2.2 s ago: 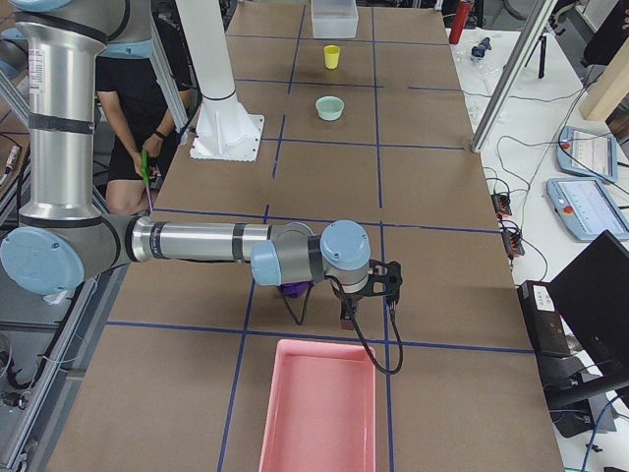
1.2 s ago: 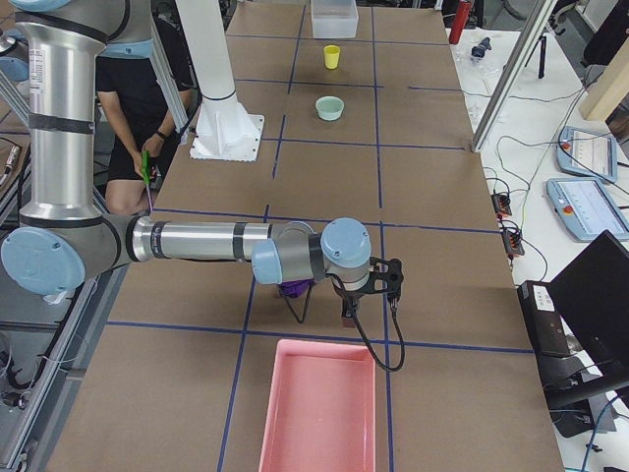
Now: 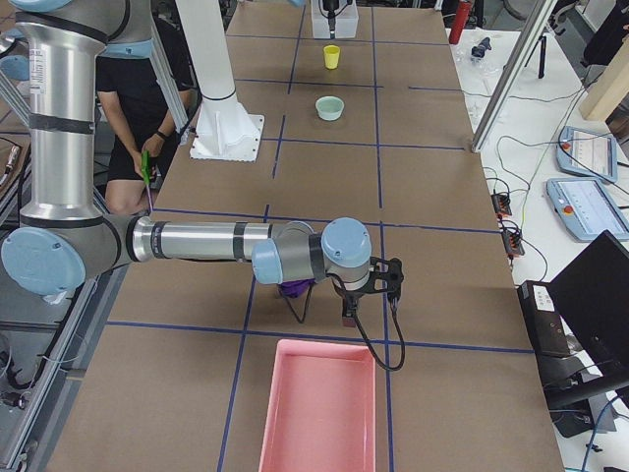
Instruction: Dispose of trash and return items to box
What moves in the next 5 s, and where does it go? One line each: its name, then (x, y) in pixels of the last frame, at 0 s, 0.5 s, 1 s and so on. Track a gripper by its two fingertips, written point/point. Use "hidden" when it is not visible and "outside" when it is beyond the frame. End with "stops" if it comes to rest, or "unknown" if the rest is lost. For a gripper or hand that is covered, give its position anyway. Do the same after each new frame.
yellow cup: (332, 57) (332, 57) (332, 57) (332, 57) (332, 56) (333, 50) (335, 42) (342, 29) (348, 18) (352, 12) (355, 7)
robot's left gripper: (332, 36)/(332, 43) (332, 45)/(333, 51) (330, 49)/(330, 56) (330, 53)/(330, 59) (331, 56)/(331, 57) (331, 50)/(331, 50) (333, 42)/(333, 42) (339, 31)/(339, 31) (350, 16)/(350, 16) (354, 8)/(354, 8) (354, 6)/(354, 6)
robot's right gripper: (356, 283)/(352, 318) (356, 282)/(353, 318) (356, 283)/(353, 318) (356, 282)/(353, 318) (358, 276)/(356, 311) (356, 258)/(355, 290) (343, 245)/(341, 274) (324, 241)/(324, 266) (307, 242)/(309, 266) (294, 250)/(296, 274) (295, 257)/(296, 275)

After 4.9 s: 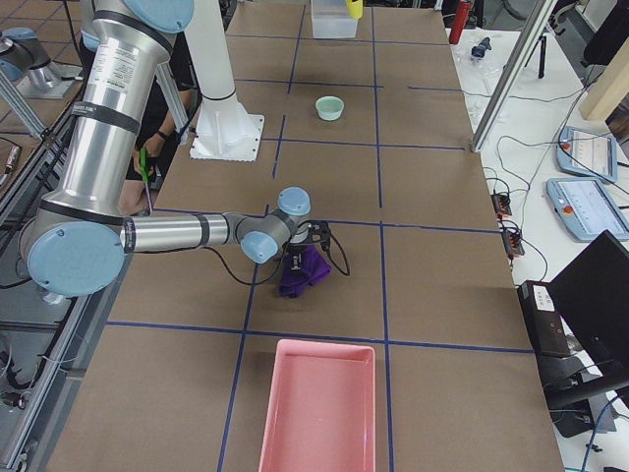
purple cloth: (304, 271) (305, 270) (315, 263) (326, 257) (337, 250) (343, 258) (349, 267) (352, 275) (353, 293) (353, 332) (329, 421)
yellow cup: (355, 7) (354, 5) (350, 5) (345, 5) (340, 5) (337, 9) (334, 13) (332, 17) stops
robot's left gripper: (354, 6)/(354, 6) (354, 3)/(354, 3) outside outside (342, 3)/(342, 3) (338, 10)/(337, 10) (334, 14)/(334, 15) (334, 15)/(333, 17) (343, 5)/(338, 12) outside outside
robot's right gripper: (294, 255)/(296, 275) (300, 263)/(300, 266) (307, 250)/(307, 250) (316, 238)/(316, 238) (332, 236)/(332, 237) (343, 240)/(343, 241) (345, 249)/(345, 250) (347, 256)/(347, 257) (347, 265)/(347, 266) (348, 315)/(348, 316) (328, 408)/(328, 410)

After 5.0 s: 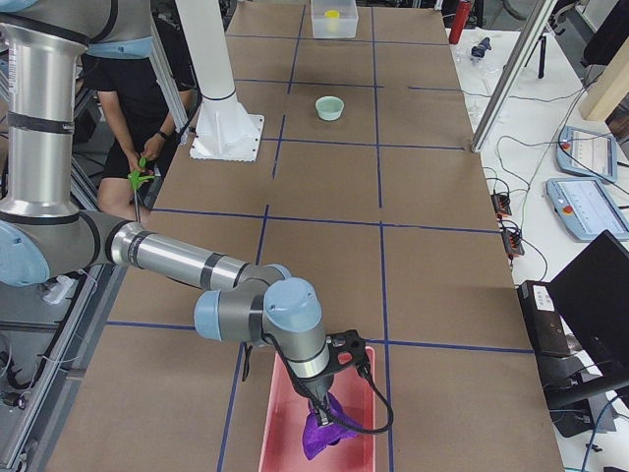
pale green bowl: (329, 108) (329, 108) (329, 108) (329, 108) (329, 108) (329, 108) (329, 108) (328, 107) (341, 86) (354, 64) (362, 42)
robot's left gripper: outside (370, 9)/(370, 16) (365, 33)/(367, 38) (354, 56)/(356, 63) (340, 77)/(343, 85) (331, 94)/(334, 103) (326, 103)/(328, 109) (326, 105)/(326, 106) (343, 82)/(344, 82) (357, 62)/(357, 62) (364, 38)/(364, 39)
robot's right gripper: (326, 414)/(326, 415) (317, 409)/(319, 425) (326, 365)/(328, 406) (338, 333)/(344, 371) (346, 288)/(347, 323) (343, 264)/(342, 298) (343, 259)/(341, 293) (343, 259)/(342, 293) (343, 263)/(342, 297) (338, 279)/(337, 314) (340, 286)/(338, 322)

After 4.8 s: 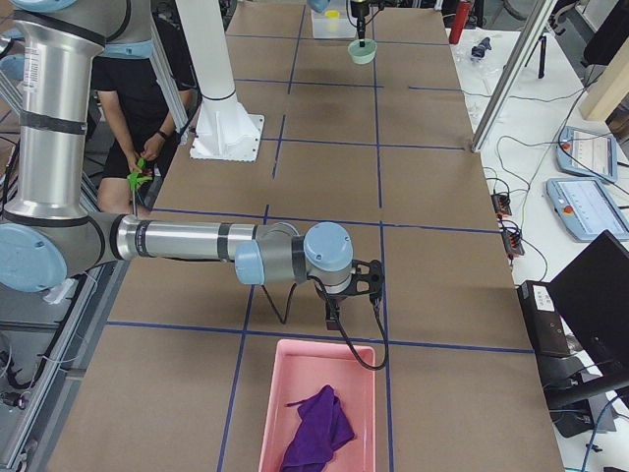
pale green bowl: (362, 51) (362, 31) (363, 11) (354, 5) (343, 3) (336, 2) (334, 6) (333, 9) stops
robot's left gripper: (362, 49)/(362, 50) (365, 26)/(365, 27) (365, 7)/(365, 8) outside outside outside outside outside outside outside outside
robot's right gripper: (337, 286)/(336, 321) (346, 283)/(345, 319) (352, 280)/(351, 315) stops

